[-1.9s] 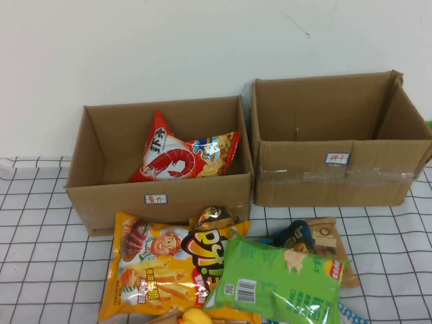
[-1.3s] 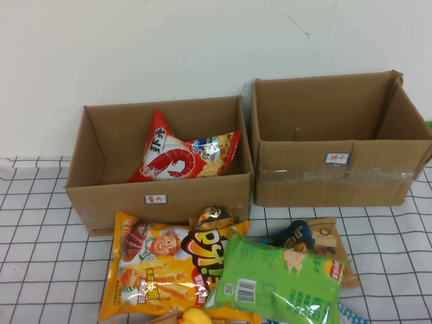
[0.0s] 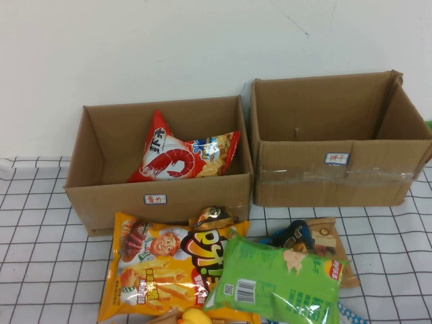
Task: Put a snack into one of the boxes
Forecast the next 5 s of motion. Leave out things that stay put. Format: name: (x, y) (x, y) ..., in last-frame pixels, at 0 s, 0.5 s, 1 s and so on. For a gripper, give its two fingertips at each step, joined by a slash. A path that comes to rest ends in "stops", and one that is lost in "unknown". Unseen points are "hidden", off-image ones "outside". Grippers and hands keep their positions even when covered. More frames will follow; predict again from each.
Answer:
small yellow snack packet: hidden hidden hidden hidden hidden hidden (134, 315) (140, 181) (199, 97) (275, 90) hidden
yellow rubber duck: (196, 319) (196, 319) (196, 319) (196, 319) (196, 319) (196, 319) (202, 321) (206, 322) stops
robot's left gripper: outside (12, 270)/(12, 270) outside outside outside outside outside (142, 175)/(151, 177) (206, 89)/(213, 90) (278, 85)/(285, 87) (275, 94)/(295, 99)

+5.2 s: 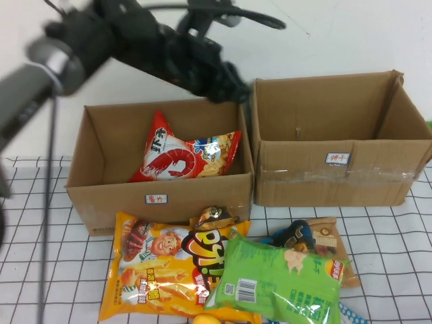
robot's left gripper: (257, 98)/(260, 100) (205, 170)/(205, 170) outside outside outside outside outside outside outside outside outside

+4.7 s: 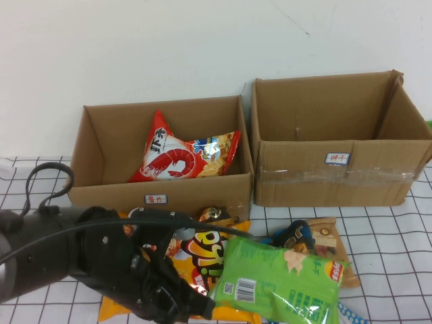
robot's left gripper: (196, 321)/(196, 321) outside outside outside outside (172, 318)/(173, 319) (178, 323)/(179, 323) outside outside outside outside

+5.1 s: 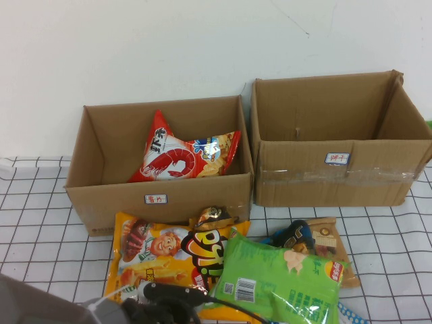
small brown snack packet: hidden (201, 261) (219, 148) (252, 139) (285, 130) hidden hidden hidden hidden hidden hidden
green chip bag: (278, 281) (288, 266) (280, 270) stops
robot's left gripper: outside (182, 288)/(214, 302) (199, 149)/(231, 161) (280, 87)/(308, 97) (286, 71)/(317, 81) (288, 37)/(289, 38) (155, 136)/(155, 136) (24, 218)/(24, 218) (13, 225)/(13, 225) outside outside

